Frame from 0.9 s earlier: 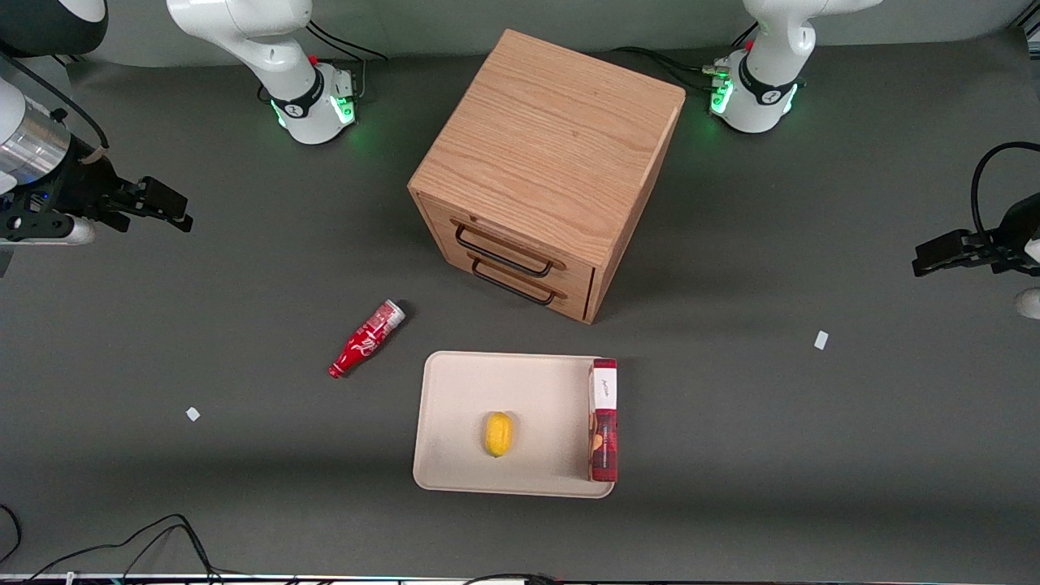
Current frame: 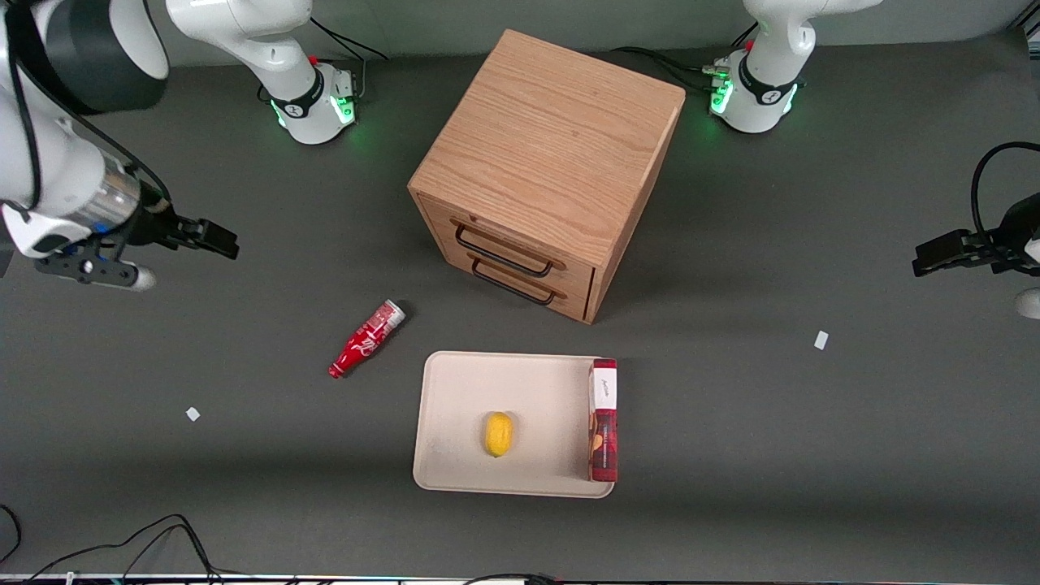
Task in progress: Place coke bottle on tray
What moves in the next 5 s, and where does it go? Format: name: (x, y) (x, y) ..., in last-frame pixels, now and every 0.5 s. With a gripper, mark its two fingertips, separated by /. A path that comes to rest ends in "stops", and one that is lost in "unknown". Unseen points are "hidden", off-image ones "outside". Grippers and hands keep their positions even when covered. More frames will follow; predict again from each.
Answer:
red coke bottle: (369, 338) (369, 338) (369, 338) (369, 338) (369, 338) (364, 337) (341, 348) (307, 361) (314, 384) (389, 419) (420, 431)
gripper: (182, 246)/(235, 255) (271, 295)/(314, 318) (325, 324)/(359, 352) (343, 323)/(374, 350) (350, 320)/(380, 346) (361, 327)/(381, 345) (358, 337)/(375, 352) (299, 355)/(323, 367) (284, 376)/(313, 384) (383, 419)/(413, 419) (417, 431)/(443, 428)

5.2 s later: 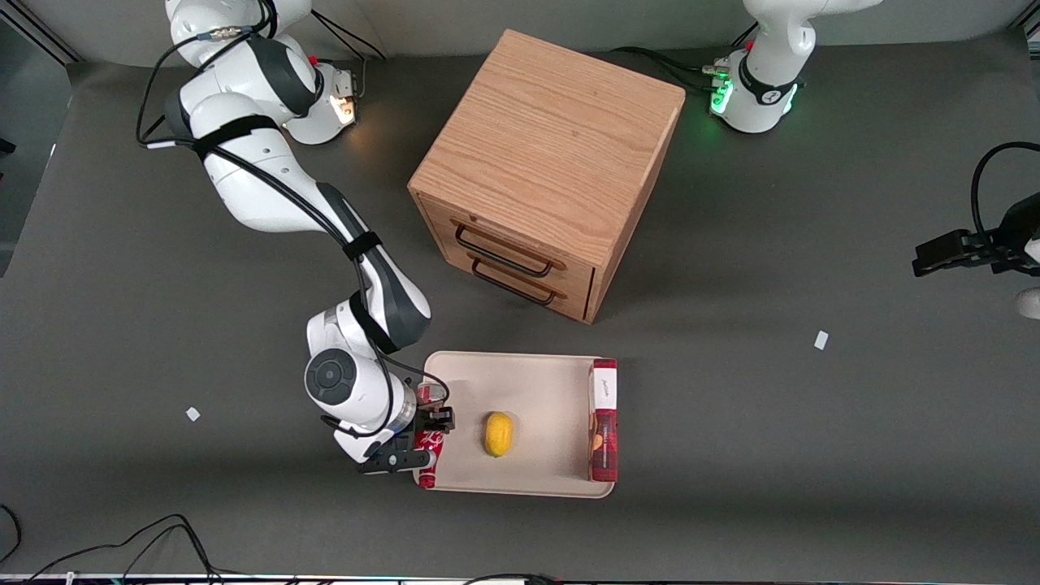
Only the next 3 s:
gripper: (422, 433)/(447, 430) (425, 437)/(457, 433) (420, 438)/(463, 433) (419, 443)/(462, 438) (359, 454)/(407, 451) (240, 398)/(293, 399) (148, 284)/(202, 287)

